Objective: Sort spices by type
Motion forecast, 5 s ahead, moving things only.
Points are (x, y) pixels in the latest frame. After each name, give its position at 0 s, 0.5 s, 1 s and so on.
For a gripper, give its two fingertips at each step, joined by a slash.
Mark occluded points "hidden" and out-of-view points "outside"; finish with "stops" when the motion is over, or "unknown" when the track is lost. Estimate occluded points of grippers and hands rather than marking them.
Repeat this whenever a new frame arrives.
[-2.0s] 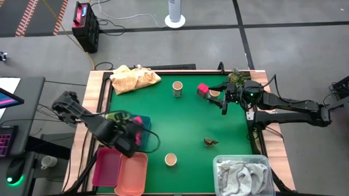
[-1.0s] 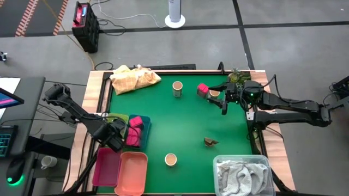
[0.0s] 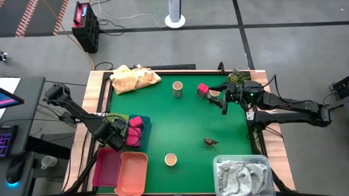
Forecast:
robot's left gripper: (113, 130)/(119, 137) (129, 129)/(134, 136) (162, 148)/(161, 158) (171, 148)/(169, 162) (177, 151)/(173, 167) (176, 152)/(173, 167) (174, 157)/(171, 167) (152, 157)/(151, 169) (123, 159)/(126, 170) (107, 154)/(111, 164) (106, 150)/(112, 159)

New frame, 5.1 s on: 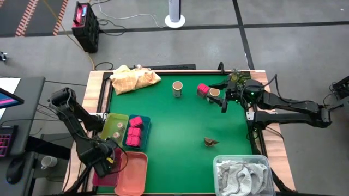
paper spice cup: (177, 89) (177, 89) (177, 89) (177, 89) (177, 89) (177, 89) (168, 103) (147, 136) (129, 159) (119, 166) (113, 170)
robot's left gripper: (104, 149)/(111, 160) (108, 144)/(116, 156) (136, 116)/(143, 127) (162, 80)/(170, 90) (178, 81)/(184, 90) (181, 83)/(185, 91) (181, 91)/(183, 99) (159, 131)/(160, 141) (128, 159)/(131, 169) (117, 164)/(120, 174) (116, 162)/(120, 172)

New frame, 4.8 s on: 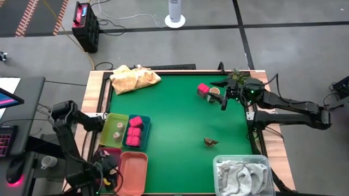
paper spice cup: (213, 95) (213, 95) (213, 95) (213, 95) (213, 95) (213, 95) (213, 95) (214, 95) (204, 100) (188, 109) (177, 115)
robot's left gripper: (115, 163)/(119, 173) (115, 163)/(120, 172) (113, 161)/(118, 171) (119, 133)/(125, 143) (149, 108)/(154, 118) (165, 101)/(166, 111) (162, 99)/(164, 108) (161, 99)/(162, 109) (158, 101)/(160, 111) (168, 108)/(169, 118) (171, 109)/(173, 121)
robot's right gripper: (207, 93)/(210, 83) (207, 93)/(210, 84) (207, 93)/(210, 84) (207, 93)/(210, 83) (212, 89)/(218, 82) (214, 95)/(220, 87) (212, 99)/(218, 90) (209, 97)/(214, 90) (206, 98)/(209, 90) (187, 115)/(187, 105) (177, 119)/(176, 109)

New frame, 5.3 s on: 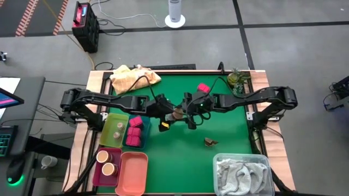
robot's left gripper: (172, 107)/(174, 121) (173, 110)/(174, 121) (171, 110)/(172, 120) (176, 110)/(177, 121) (182, 109)/(183, 120) (181, 109)/(181, 121) (178, 106)/(178, 121) (180, 105)/(181, 119) (180, 109)/(180, 120) (160, 122)/(159, 133) (133, 143)/(135, 154)
robot's right gripper: (176, 120)/(175, 110) (174, 121)/(173, 111) (181, 118)/(180, 104) (180, 123)/(181, 110) (178, 124)/(178, 111) (178, 122)/(178, 111) (178, 122)/(178, 111) (178, 122)/(178, 111) (177, 123)/(178, 111) (186, 115)/(187, 102) (197, 104)/(200, 91)

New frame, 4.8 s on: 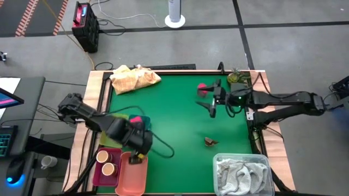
robot's left gripper: (144, 142)/(144, 153) (121, 147)/(124, 158) (111, 148)/(116, 159) (112, 150)/(117, 160) (113, 144)/(118, 156) (139, 124)/(143, 136) (143, 115)/(148, 127) (146, 117)/(149, 128) (149, 119)/(151, 131) (146, 119)/(147, 132) (144, 114)/(146, 128)
robot's right gripper: (196, 102)/(198, 89) (196, 109)/(198, 96) (196, 111)/(197, 97) (196, 110)/(197, 97) (196, 111)/(197, 98) (198, 112)/(200, 100) (198, 99)/(204, 90) (202, 92)/(208, 84) (199, 91)/(205, 82) (201, 92)/(206, 84) (197, 100)/(199, 90)

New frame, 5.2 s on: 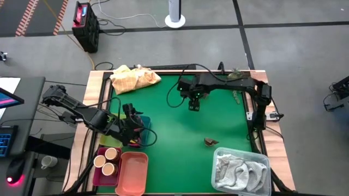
spice jar with pink lid: (203, 91) (204, 91) (204, 91) (203, 90) (202, 96) (201, 98) (197, 100) (186, 106) (175, 112) (164, 117) (159, 119)
robot's left gripper: (144, 114)/(146, 127) (144, 114)/(146, 127) (144, 109)/(146, 122) (143, 110)/(145, 123) (142, 110)/(144, 123) (141, 110)/(143, 123) (141, 111)/(143, 123) (141, 111)/(143, 123) (134, 110)/(137, 123) (152, 118)/(154, 131) (157, 114)/(161, 126)
robot's right gripper: (193, 103)/(195, 92) (197, 91)/(201, 82) (200, 93)/(203, 83) (201, 92)/(204, 83) (196, 102)/(199, 93) (196, 103)/(196, 93) (203, 102)/(203, 92) (203, 103)/(202, 96) (186, 110)/(186, 103) (169, 120)/(167, 112) (164, 125)/(163, 117)

